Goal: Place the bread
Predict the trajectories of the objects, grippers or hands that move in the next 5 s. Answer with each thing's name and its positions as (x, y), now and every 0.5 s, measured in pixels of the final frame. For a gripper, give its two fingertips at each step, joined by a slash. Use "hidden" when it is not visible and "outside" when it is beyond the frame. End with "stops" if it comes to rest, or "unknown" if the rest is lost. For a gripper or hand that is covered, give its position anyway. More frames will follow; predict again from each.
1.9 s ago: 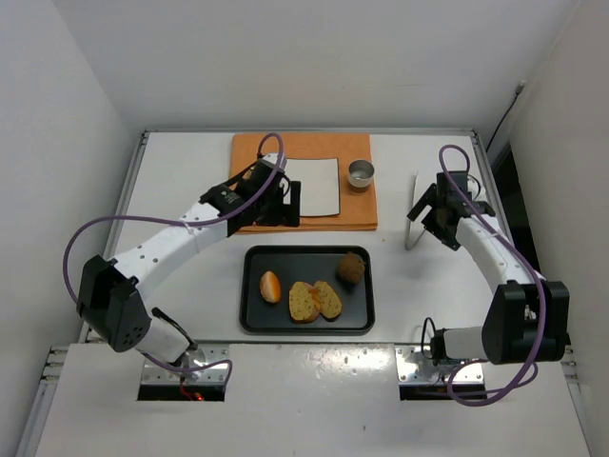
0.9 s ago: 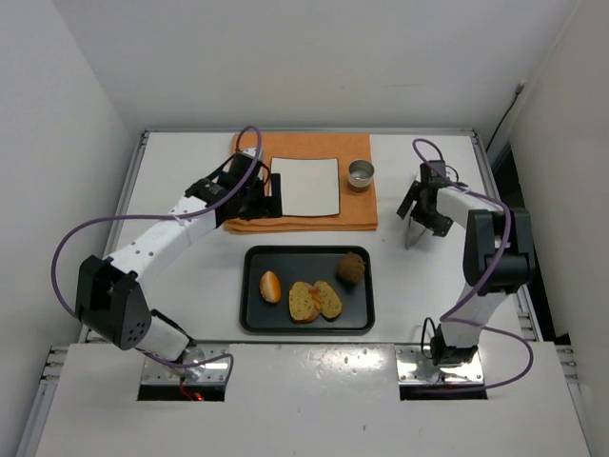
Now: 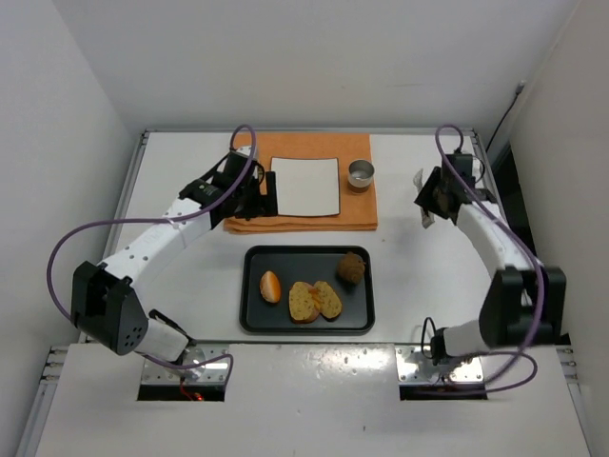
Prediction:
metal tongs: (423, 197) (401, 244) (394, 269) (387, 284) (381, 259) (367, 226) (330, 191) (314, 188) (326, 186) (355, 258) (370, 302)
dark brown pastry: (350, 268) (350, 268) (350, 268) (349, 265) (342, 237) (330, 203) (303, 172) (291, 172) stops
robot's left gripper: (242, 210)/(275, 209) (236, 207)/(268, 202) (251, 211)/(282, 208) (251, 208)/(282, 206) (250, 208)/(281, 205) (237, 204)/(269, 198) (217, 200)/(250, 191) (211, 201)/(243, 191) stops
robot's right gripper: (419, 201)/(430, 208) (398, 251)/(410, 254) (390, 286)/(405, 289) (383, 290)/(398, 292) (384, 285)/(391, 286) (370, 234)/(377, 235) (326, 191)/(333, 192) (313, 194)/(322, 195) (323, 174)/(337, 175) (359, 274)/(373, 271) (367, 308)/(379, 305)

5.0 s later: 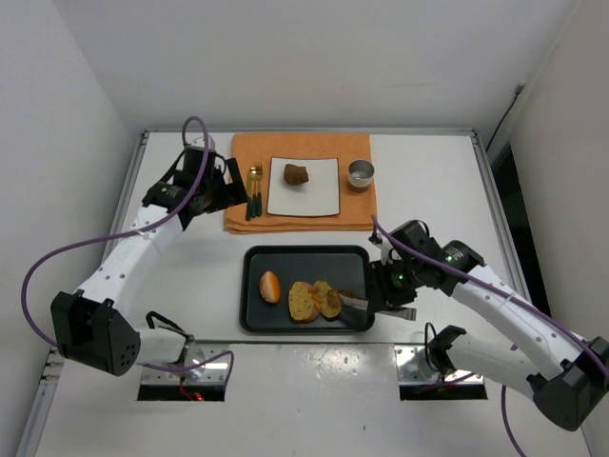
metal tongs: (371, 306) (374, 261) (350, 198) (335, 186) (332, 185) (328, 188) (304, 260) (300, 293) (297, 302) (296, 296) (303, 300)
small bread slice: (326, 299) (340, 238) (332, 170) (326, 166) (323, 171) stops
robot's right gripper: (369, 311)/(379, 308) (378, 271)/(384, 270) (348, 201)/(355, 201) (334, 187)/(341, 186) (330, 187)/(342, 187) (328, 185)/(342, 184) (309, 274)/(321, 268) (300, 305)/(314, 297) (300, 306)/(308, 302) (295, 297)/(308, 290) (304, 308)/(321, 295)

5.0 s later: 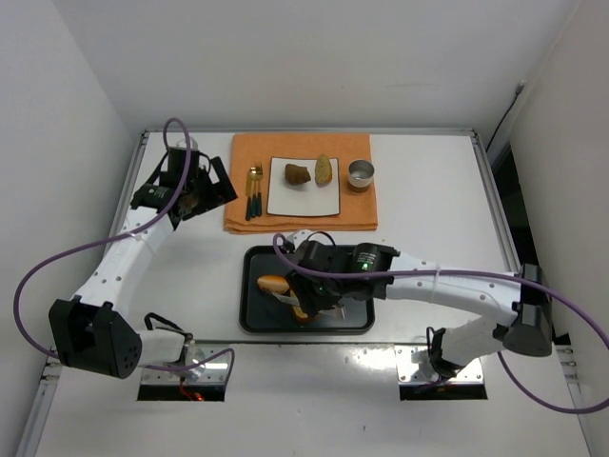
metal tongs: (304, 301) (299, 297) (301, 285) (314, 251) (320, 216) (322, 213) (323, 213) (330, 205) (393, 190) (431, 190) (432, 202)
orange bread roll: (273, 284) (272, 284) (275, 270) (281, 233) hidden hidden hidden (311, 194) stops
robot's right gripper: (304, 307)/(321, 294) (296, 304)/(313, 289) (301, 297)/(309, 289) (314, 244)/(324, 239) (323, 213)/(333, 211) (316, 221)/(329, 217) (316, 225)/(334, 220) (323, 214)/(341, 209) (379, 198)/(399, 199) (429, 187)/(447, 196) (421, 203)/(448, 215)

